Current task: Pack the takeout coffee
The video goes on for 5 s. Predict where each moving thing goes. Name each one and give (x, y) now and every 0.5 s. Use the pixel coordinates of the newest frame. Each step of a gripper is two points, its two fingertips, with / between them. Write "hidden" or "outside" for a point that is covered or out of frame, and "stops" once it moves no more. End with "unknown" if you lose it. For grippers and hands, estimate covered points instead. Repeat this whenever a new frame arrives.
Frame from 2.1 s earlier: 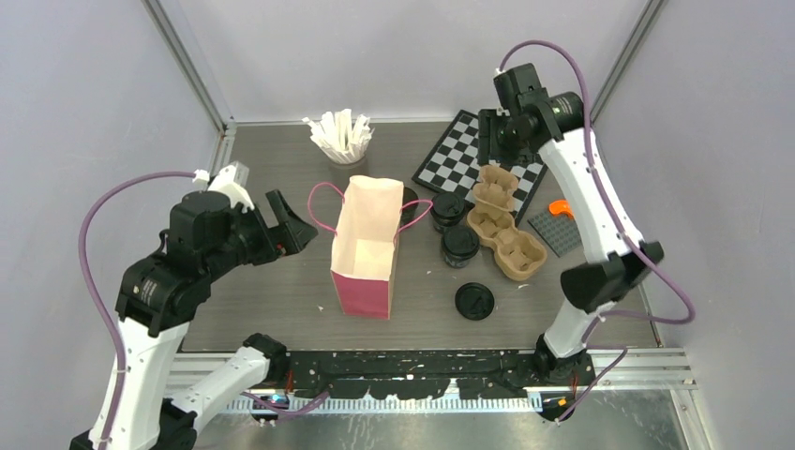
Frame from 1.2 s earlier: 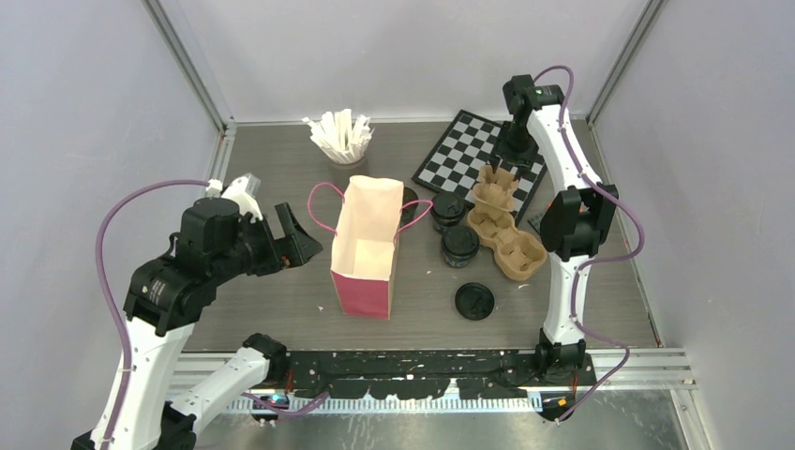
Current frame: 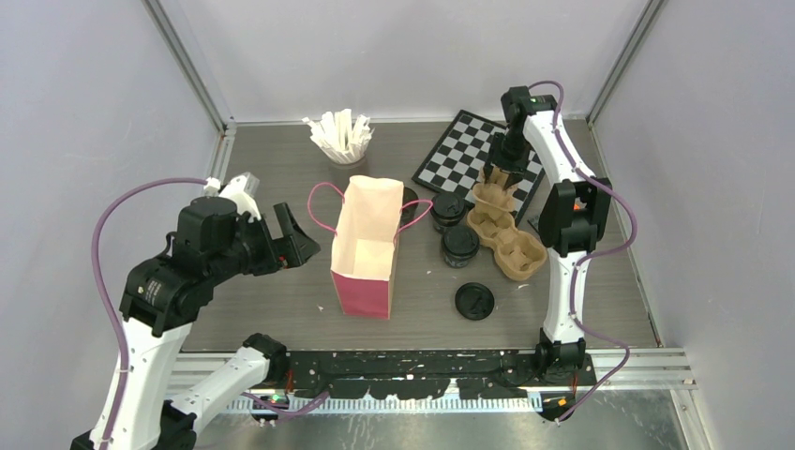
brown pulp cup carrier: (494, 194) (494, 194) (494, 194) (483, 171) (471, 145) (425, 141) (372, 160) (361, 185) (378, 211) (377, 228) (369, 230)
robot's left gripper: (282, 253)/(318, 245) (279, 253)/(316, 246) (277, 253)/(314, 246) (267, 251)/(307, 244) (274, 242)/(313, 236) (285, 224)/(320, 216) (301, 209)/(324, 204) (305, 204)/(320, 200) (325, 220)/(326, 219) (315, 229)/(316, 228) (316, 235)/(317, 234)
robot's right gripper: (487, 183)/(505, 188) (487, 185)/(504, 190) (489, 188)/(501, 191) (493, 181)/(504, 183) (483, 144)/(496, 148) (419, 137)/(431, 142) (367, 156)/(379, 161) (354, 183)/(367, 186) (370, 213)/(384, 214) (371, 223)/(385, 222) (362, 222)/(376, 221)

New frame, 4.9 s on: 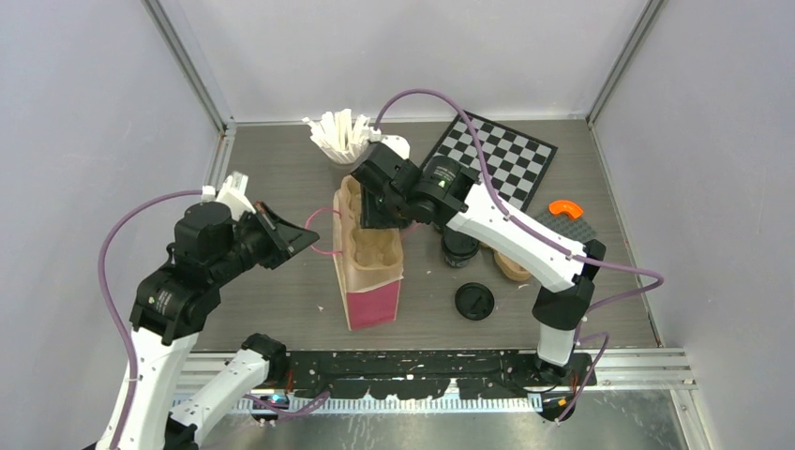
brown pulp cup carrier: (370, 229) (362, 240) (365, 248) (366, 251) (365, 257) stops
robot's left gripper: (315, 234)/(316, 233) (316, 236)/(317, 236) (309, 245)/(310, 244) (306, 246)/(307, 246) (306, 249)/(307, 248) (294, 253)/(309, 248) (275, 229)/(300, 225) (315, 194)/(341, 200) (338, 181)/(359, 194) (347, 189)/(348, 191) (334, 209)/(337, 210)
robot's right gripper: (364, 222)/(378, 221) (349, 230)/(364, 228) (355, 239)/(369, 237) (357, 241)/(372, 238) (358, 246)/(372, 242) (348, 243)/(367, 238) (354, 222)/(384, 209) (405, 232)/(442, 213) (414, 230)/(451, 210) (420, 222)/(461, 202) (416, 225)/(460, 209)

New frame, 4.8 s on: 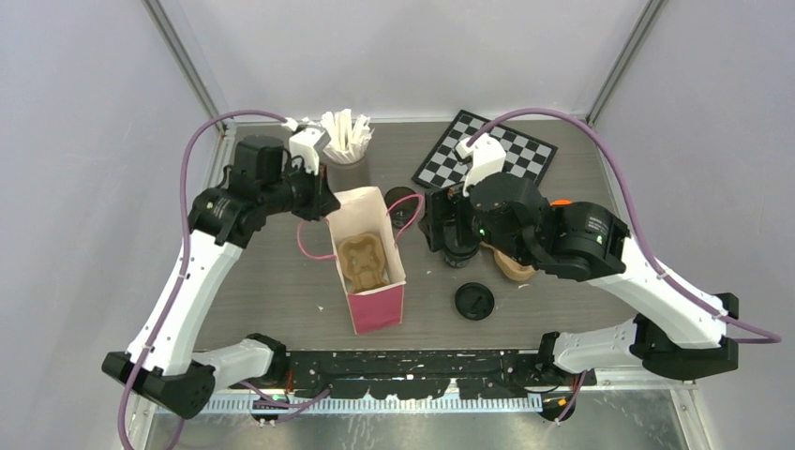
robot's left gripper: (337, 203)/(338, 203) (327, 182)/(346, 191) (346, 185)/(357, 193) (342, 196)/(343, 196) (335, 204)/(338, 205) (315, 190)/(339, 192) (298, 211)/(324, 212) (286, 227)/(314, 227) (281, 230)/(310, 229) stops
robot's right gripper: (421, 223)/(464, 206) (415, 230)/(458, 214) (430, 229)/(473, 214) (435, 223)/(479, 209) (450, 213)/(498, 203) (489, 205)/(533, 207) (466, 222)/(500, 221) (452, 237)/(481, 223) (453, 243)/(479, 224) stops

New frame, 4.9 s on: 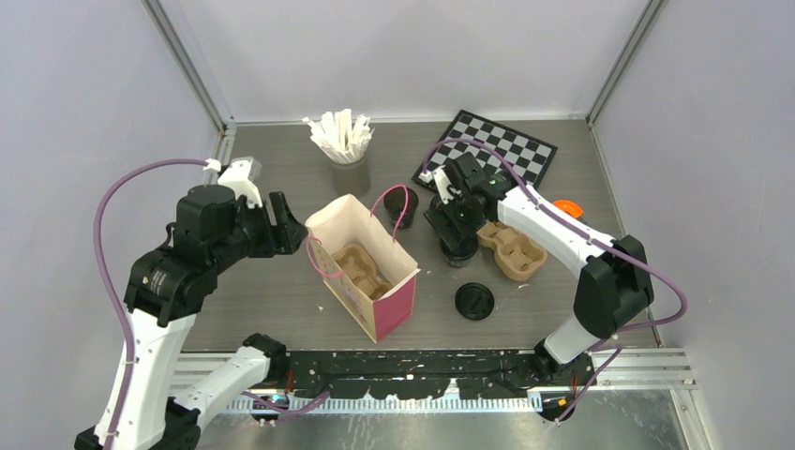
black lidded coffee cup: (460, 246) (465, 245) (465, 246) (464, 246) (462, 246) (461, 246) (461, 247) (464, 238) (473, 214) (448, 211) (408, 230)
robot's left gripper: (277, 230)/(305, 228) (275, 229)/(304, 228) (277, 226)/(306, 225) (277, 226)/(306, 224) (275, 226)/(305, 225) (275, 227)/(305, 226) (275, 227)/(304, 226) (265, 205)/(296, 204) (301, 193)/(327, 196) (321, 203)/(341, 208) (335, 207)/(336, 208)
robot's right gripper: (448, 245)/(474, 224) (447, 241)/(473, 220) (449, 244)/(475, 222) (451, 247)/(477, 226) (450, 244)/(476, 222) (447, 249)/(474, 228) (448, 252)/(474, 232) (451, 244)/(476, 226) (467, 211)/(500, 196) (456, 205)/(489, 187) (403, 235)/(430, 214)

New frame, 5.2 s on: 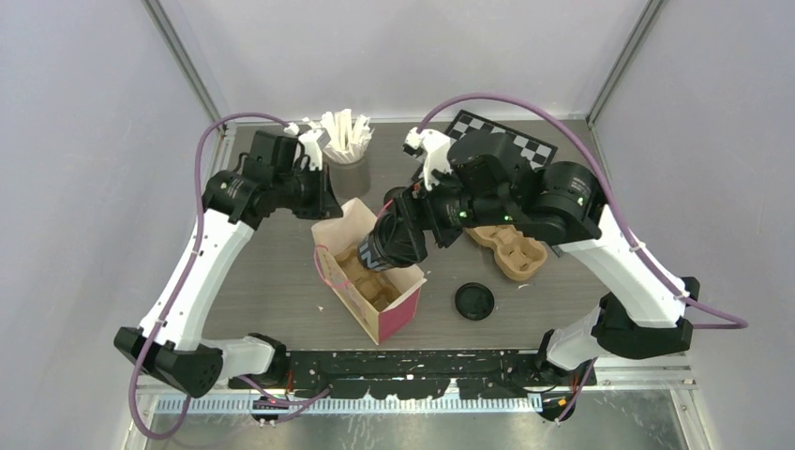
pink and tan paper bag: (366, 270) (387, 260) (395, 261) (387, 266) (385, 267) (384, 270) (388, 266) (391, 269) (391, 274) stops
brown pulp cup carrier: (366, 278) (387, 267) (393, 267) (389, 272) (387, 274) (385, 276) (389, 272) hidden (395, 264) stops
black lidded coffee cup: (388, 246) (409, 240) (416, 250) (413, 264) (410, 272) (407, 279) (407, 272) hidden hidden hidden hidden
robot's left gripper: (340, 212)/(341, 212) (357, 207)/(358, 207) (356, 213)/(360, 212) (334, 221)/(350, 220) (332, 224)/(351, 226) (342, 229)/(343, 229) (353, 219)/(354, 219) (338, 226)/(355, 232) (323, 259)/(342, 263) (322, 262)/(340, 267) (338, 262)/(339, 263)
robot's right gripper: (389, 248)/(416, 225) (405, 247)/(433, 219) (415, 258)/(440, 228) (411, 276)/(431, 242) (408, 288)/(423, 251) (407, 292)/(422, 254) (408, 277)/(423, 238) (410, 297)/(420, 257) (417, 308)/(424, 268) (412, 309)/(419, 269) (411, 309)/(417, 270)

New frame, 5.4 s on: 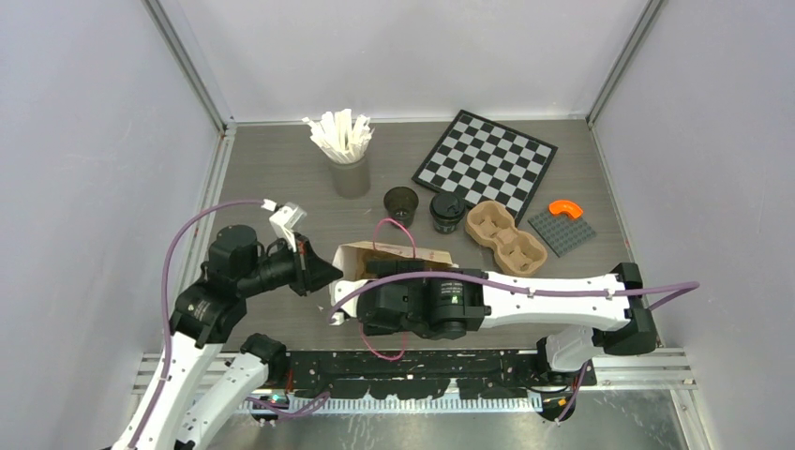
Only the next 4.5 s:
robot's left gripper: (341, 270)/(342, 270) (346, 274)/(346, 275) (348, 273)/(349, 273) (350, 275)/(351, 276) (347, 281)/(348, 281) (345, 284)/(346, 285) (345, 285)/(346, 286) (344, 286)/(345, 286) (342, 285)/(345, 288) (333, 288)/(342, 294)
robot's right gripper: (398, 304)/(400, 265) (392, 296)/(393, 259) (401, 289)/(403, 253) (388, 287)/(389, 251) (382, 293)/(381, 258) (387, 299)/(385, 263) (394, 300)/(391, 265) (392, 294)/(390, 260) (400, 299)/(397, 264) (401, 305)/(399, 270)

